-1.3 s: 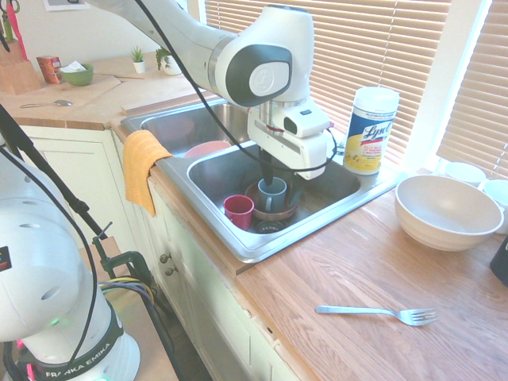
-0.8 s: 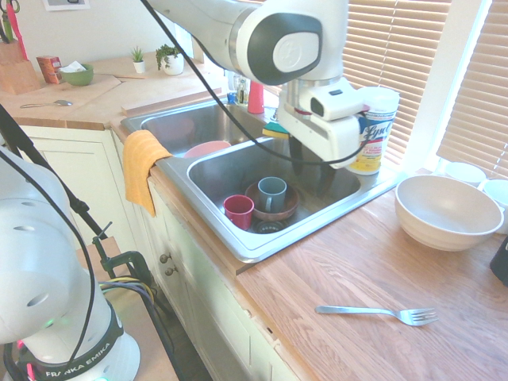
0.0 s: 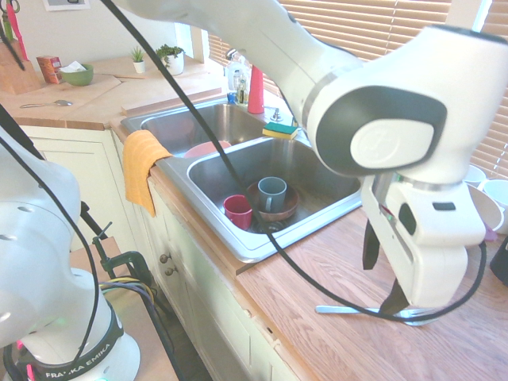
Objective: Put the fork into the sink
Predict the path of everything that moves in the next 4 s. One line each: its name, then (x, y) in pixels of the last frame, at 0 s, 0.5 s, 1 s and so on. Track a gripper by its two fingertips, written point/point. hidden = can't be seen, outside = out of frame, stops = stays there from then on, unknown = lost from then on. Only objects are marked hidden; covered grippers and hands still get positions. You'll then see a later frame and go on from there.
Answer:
silver fork: (379, 313) (379, 313) (379, 313) (379, 314) (381, 282) (383, 220) (349, 179) (302, 176) (294, 205)
gripper: (388, 316)/(371, 272) (386, 338)/(370, 291) (379, 332)/(365, 294) (374, 320)/(369, 304) (374, 314)/(374, 313) (402, 269)/(402, 269) (337, 156)/(337, 156) (299, 180)/(299, 180) (293, 215)/(293, 215)

